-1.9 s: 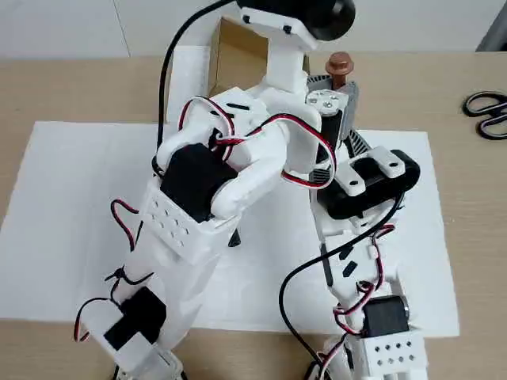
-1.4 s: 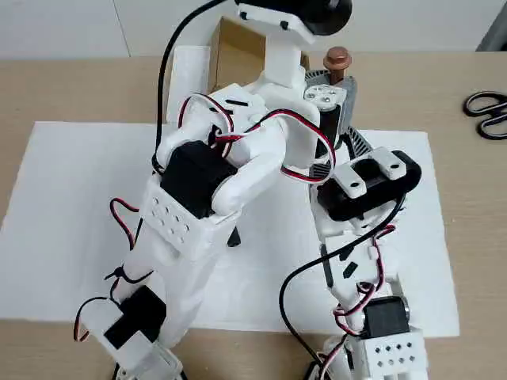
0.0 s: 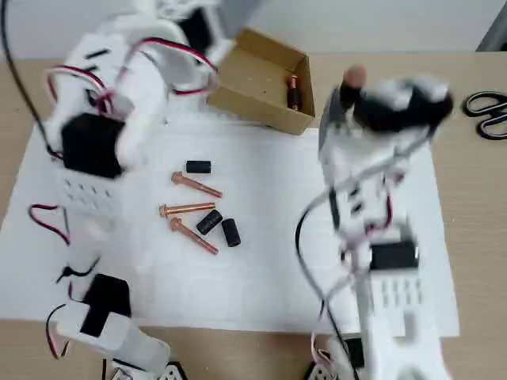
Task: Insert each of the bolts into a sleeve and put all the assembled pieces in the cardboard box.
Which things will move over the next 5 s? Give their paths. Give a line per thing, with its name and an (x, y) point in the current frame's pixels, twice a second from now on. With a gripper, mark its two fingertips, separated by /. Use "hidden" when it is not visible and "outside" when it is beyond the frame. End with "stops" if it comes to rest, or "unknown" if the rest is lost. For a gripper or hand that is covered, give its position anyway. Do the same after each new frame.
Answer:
copper bolt: (352, 90) (295, 29) (240, 35) hidden hidden hidden hidden (270, 105) stops
black sleeve: (349, 97) (292, 35) (238, 44) (216, 68) (215, 78) hidden hidden (262, 112) stops
cardboard box: (260, 80) (260, 80) (258, 80) (254, 82) (250, 84) stops
left gripper: (194, 0)/(260, 0) (80, 116)/(122, 109) (59, 184)/(90, 180) (75, 211)/(100, 207) (86, 218)/(108, 212) (86, 218)/(108, 212) (98, 214)/(121, 208) (86, 225)/(108, 218) (57, 242)/(78, 234) stops
right gripper: (336, 90)/(360, 90) (281, 35)/(302, 31) (228, 47)/(247, 42) (206, 71)/(225, 67) (205, 84)/(227, 80) (204, 93)/(236, 85) (231, 98)/(264, 91) (193, 175)/(219, 160) (193, 188)/(219, 173) (199, 218)/(226, 202) (198, 236)/(225, 219)

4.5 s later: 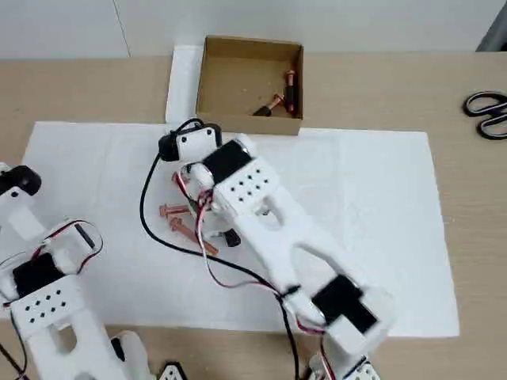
black sleeve: (231, 232) hidden hidden hidden hidden hidden (229, 228) (225, 221) hidden hidden hidden
left gripper: (57, 242)/(78, 234) (57, 242)/(78, 234) (57, 242)/(78, 234) (57, 242)/(78, 234) (57, 242)/(78, 234) (57, 242)/(78, 234) (62, 240)/(83, 232) (78, 231)/(100, 222) (98, 206)/(116, 194) (132, 191)/(145, 170) (160, 188)/(174, 167)
right gripper: (199, 218)/(226, 202) (198, 236)/(225, 219) (207, 243)/(234, 226) (215, 242)/(241, 226) (218, 240)/(241, 227) (221, 237)/(240, 229) (221, 231)/(238, 225) (221, 212)/(238, 207) (238, 172)/(257, 168) (246, 164)/(265, 161) (252, 160)/(271, 158)

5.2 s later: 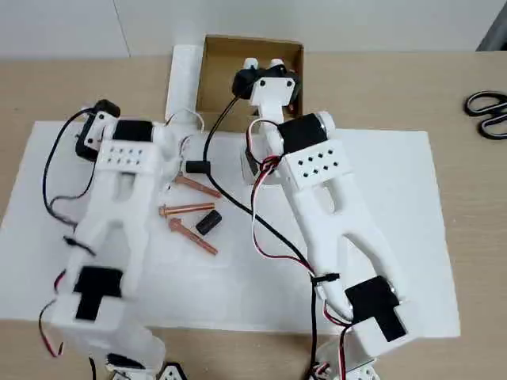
copper bolt: (196, 185) (196, 185) (196, 185) (196, 185) (196, 185) (192, 153) (169, 108) (153, 79) (163, 112) (172, 132) (164, 144)
black sleeve: hidden hidden hidden hidden hidden hidden hidden (251, 98) (240, 130) (218, 160) (209, 182)
left gripper: (164, 188)/(177, 166) (173, 188)/(186, 167) (177, 190)/(189, 169) (183, 196)/(193, 173) (185, 192)/(193, 177) (181, 151)/(193, 142) (156, 104)/(174, 96) (139, 72)/(161, 66) (151, 103)/(171, 97) (159, 122)/(177, 115) (152, 135)/(168, 127)
right gripper: (252, 160)/(271, 158) (252, 160)/(271, 158) (252, 161)/(271, 158) (251, 162)/(270, 159) (251, 162)/(270, 159) (250, 161)/(269, 158) (246, 126)/(266, 121) (239, 105)/(262, 99) (227, 136)/(251, 128) (205, 167)/(229, 155) (197, 187)/(220, 175)

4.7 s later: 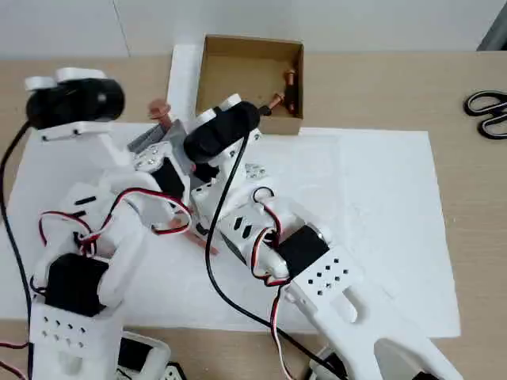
copper bolt: (176, 137) (157, 148) (175, 154) (176, 155) (184, 159) (189, 160) (190, 162) (198, 174) (214, 186) (222, 189) hidden
black sleeve: (205, 171) (212, 190) (204, 199) (209, 201) (210, 201) (211, 202) (211, 202) (213, 201) (219, 198) (234, 152) (253, 84)
left gripper: (161, 127)/(178, 120) (146, 140)/(161, 131) (163, 145)/(179, 137) (163, 145)/(180, 137) (171, 149)/(189, 142) (175, 147)/(194, 141) (177, 150)/(196, 145) (186, 162)/(204, 158) (167, 146)/(204, 138) (114, 140)/(162, 123) (109, 194)/(132, 180)
right gripper: (194, 179)/(216, 165) (199, 192)/(222, 182) (192, 207)/(215, 193) (195, 207)/(219, 195) (197, 208)/(220, 195) (198, 209)/(221, 196) (199, 210)/(221, 196) (202, 209)/(224, 195) (208, 203)/(231, 191) (222, 156)/(245, 147) (242, 91)/(264, 84)

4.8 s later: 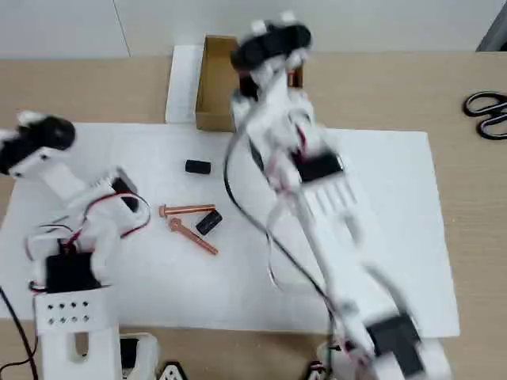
copper bolt: hidden hidden hidden (267, 85) hidden hidden hidden (275, 101) stops
black sleeve: (249, 86) (259, 81) (267, 80) (266, 89) hidden hidden hidden hidden (284, 112) stops
left gripper: (97, 184)/(120, 168) (128, 209)/(150, 198) (154, 229)/(175, 222) (156, 229)/(177, 221) (154, 229)/(175, 221) (146, 228)/(167, 222) (138, 228)/(159, 222) (133, 225)/(154, 220) (133, 220)/(155, 217) (141, 229)/(162, 223) (142, 229)/(159, 217)
right gripper: (238, 93)/(260, 85) (249, 87)/(269, 82) (258, 85)/(277, 81) (257, 92)/(281, 88) (260, 90)/(289, 86) (262, 99)/(291, 95) (263, 108)/(293, 105) (265, 147)/(294, 143) (264, 216)/(290, 207) (246, 221)/(269, 206) (233, 221)/(256, 204)

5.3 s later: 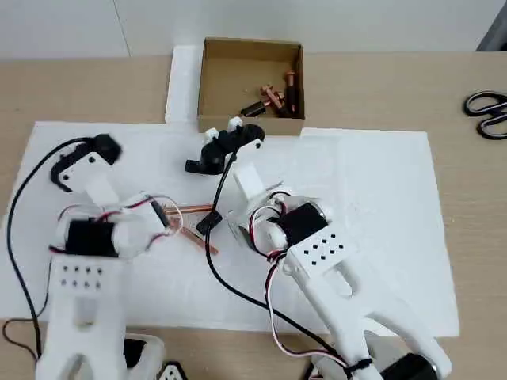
copper bolt: (193, 237) (193, 237) (193, 237) (193, 237) (193, 238) (191, 240) (186, 233) (169, 208) (85, 213) hidden hidden
left gripper: (143, 227)/(158, 205) (127, 245)/(148, 220) (149, 237)/(173, 214) (171, 230)/(198, 207) (172, 236)/(193, 218) (172, 241)/(186, 228) (170, 228)/(182, 218) (154, 199)/(166, 190) (68, 204)/(82, 195) outside outside
right gripper: (233, 220)/(255, 203) (233, 218)/(255, 201) (242, 205)/(265, 188) (252, 191)/(275, 176) (253, 188)/(276, 172) (253, 187)/(276, 172) (250, 179)/(273, 164) (234, 166)/(256, 149) (219, 185)/(232, 163) (221, 212)/(215, 190) (219, 226)/(202, 207)

